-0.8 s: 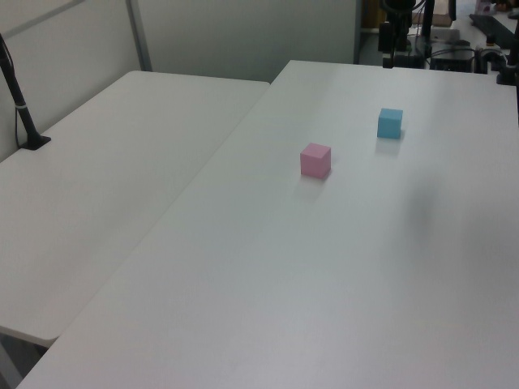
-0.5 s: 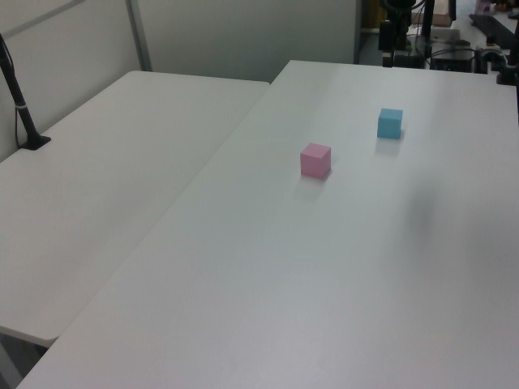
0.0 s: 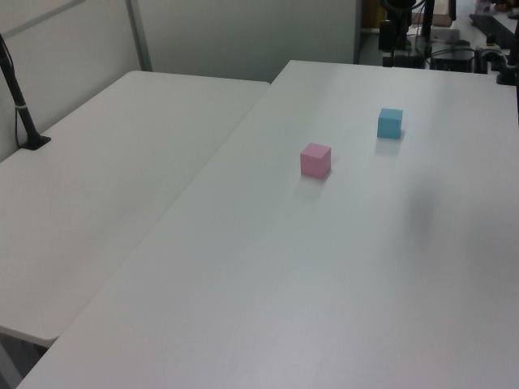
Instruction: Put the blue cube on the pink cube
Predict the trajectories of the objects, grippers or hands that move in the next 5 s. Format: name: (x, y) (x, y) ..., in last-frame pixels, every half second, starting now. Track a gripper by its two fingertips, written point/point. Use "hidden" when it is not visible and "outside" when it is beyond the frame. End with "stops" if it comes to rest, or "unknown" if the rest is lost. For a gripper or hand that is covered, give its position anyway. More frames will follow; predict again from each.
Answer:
blue cube: (390, 123) (390, 123) (390, 123) (390, 123) (390, 124) (385, 109) (358, 106) (332, 123) (324, 135) (320, 139) (317, 140)
gripper: (400, 50)/(388, 65) (399, 47)/(386, 62) (388, 68)/(374, 85) (399, 87)/(392, 105) (392, 110)/(387, 129) (391, 109)/(387, 120) (359, 96)/(352, 105) (332, 124)/(325, 136) (328, 129)/(320, 140) (321, 132)/(313, 143) (324, 128)/(311, 146)

